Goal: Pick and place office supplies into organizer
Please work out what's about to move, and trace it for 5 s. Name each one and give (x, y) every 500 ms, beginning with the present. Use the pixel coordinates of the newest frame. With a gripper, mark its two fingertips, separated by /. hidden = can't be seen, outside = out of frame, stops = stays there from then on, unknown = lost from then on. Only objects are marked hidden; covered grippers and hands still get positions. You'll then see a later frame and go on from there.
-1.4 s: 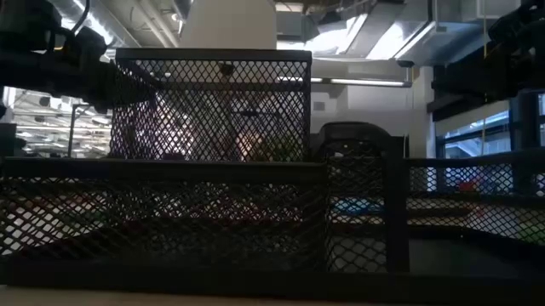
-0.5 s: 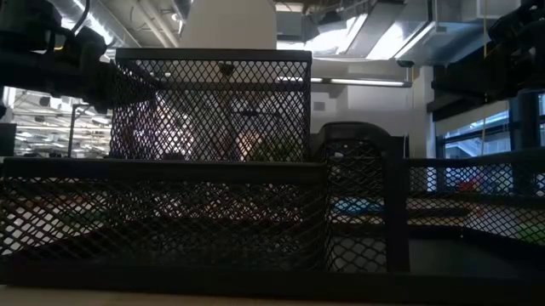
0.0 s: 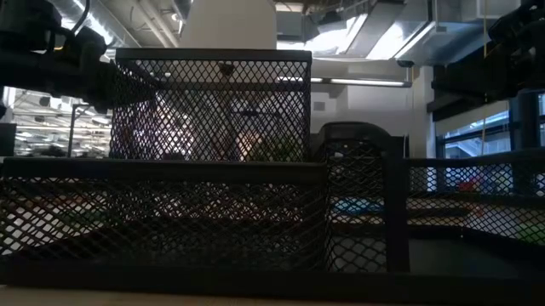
left gripper: (160, 88)/(162, 83) (160, 88)/(162, 83) (160, 88)/(162, 83) (160, 88)/(162, 83) (161, 88)/(162, 83) (162, 86)/(164, 81) (163, 80)/(166, 75) (170, 81)/(175, 76) (193, 114)/(203, 111) (195, 161)/(211, 157) (175, 199)/(203, 196)

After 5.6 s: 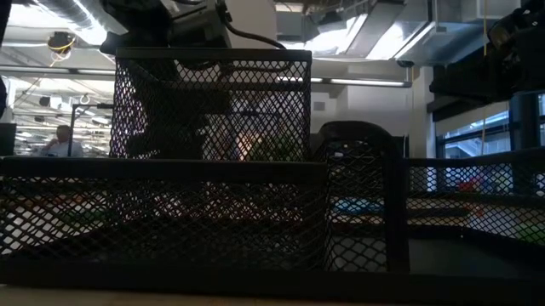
black mesh desk organizer: (277, 196) (277, 196) (277, 196) (277, 196) (277, 196) (277, 196) (277, 196) (277, 196) (280, 195) (285, 195) (288, 195)
black binder clip: hidden hidden hidden (232, 2) hidden hidden (147, 40) (136, 136) (132, 186) (132, 206) (132, 218)
left gripper: (170, 213)/(192, 211) (190, 140)/(216, 137) (210, 67)/(240, 64) (226, 9)/(260, 5) outside outside (126, 55)/(172, 47) (138, 125)/(162, 118) (137, 150)/(141, 143) (128, 144)/(112, 138) (99, 125)/(65, 115)

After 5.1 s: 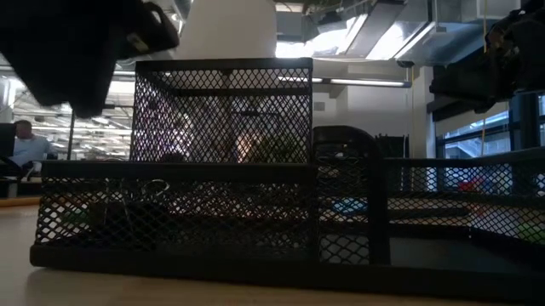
large black binder clip: hidden hidden hidden hidden hidden hidden hidden hidden (36, 104) (107, 67) (141, 105)
left gripper: (88, 117)/(49, 105) outside (0, 126)/(0, 118) (0, 183)/(0, 174) (0, 200)/(0, 191) (0, 217)/(0, 208) (0, 225)/(0, 219) (3, 185)/(11, 180) (6, 144)/(22, 140) (88, 97)/(106, 85) (128, 142)/(145, 127)

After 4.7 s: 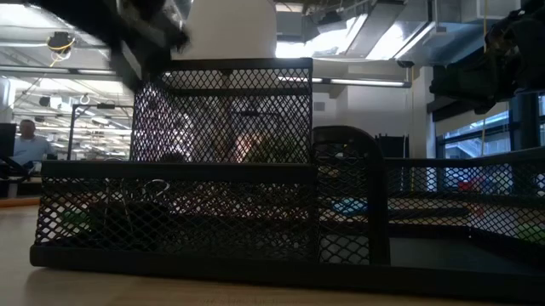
large black binder clip: (146, 68) (137, 130) (122, 199) (125, 216) stops
left gripper: (136, 92)/(153, 81) (122, 175)/(139, 159) (106, 165)/(85, 161) (110, 47)/(113, 40) (113, 65)/(129, 57) (114, 122)/(135, 117) (128, 164)/(149, 159) (127, 175)/(152, 172) (131, 177)/(155, 174) (131, 187)/(151, 184) (130, 199)/(146, 197)

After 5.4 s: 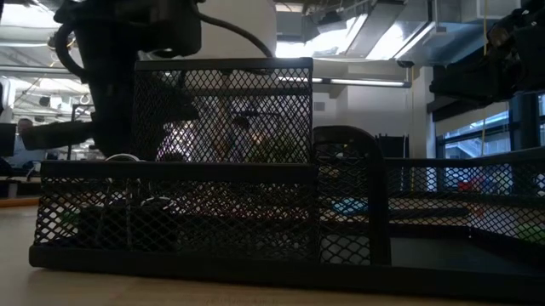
large black binder clip: hidden hidden hidden hidden (163, 143) (203, 184) (243, 225) stops
left gripper: (129, 209)/(141, 207) outside outside outside (145, 148)/(163, 136) (141, 107)/(157, 97) (134, 66)/(148, 57) (123, 67)/(137, 55) (111, 69)/(126, 53) (115, 129)/(137, 124) (111, 177)/(138, 175)

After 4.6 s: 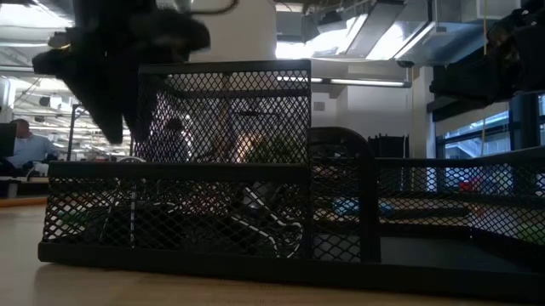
small green item: (78, 218) (78, 218) (78, 218) (78, 218) (78, 218) (78, 218) (78, 218) (78, 218) (78, 218) (78, 218) (85, 205)
left gripper: (117, 144)/(141, 142) (109, 185)/(138, 183) (110, 186)/(143, 184) (111, 188)/(148, 184) (112, 189)/(153, 185) (98, 189)/(138, 185) (89, 194)/(133, 190) (68, 203)/(125, 197) (60, 217)/(117, 210) (60, 229)/(108, 222) (82, 214)/(103, 209)

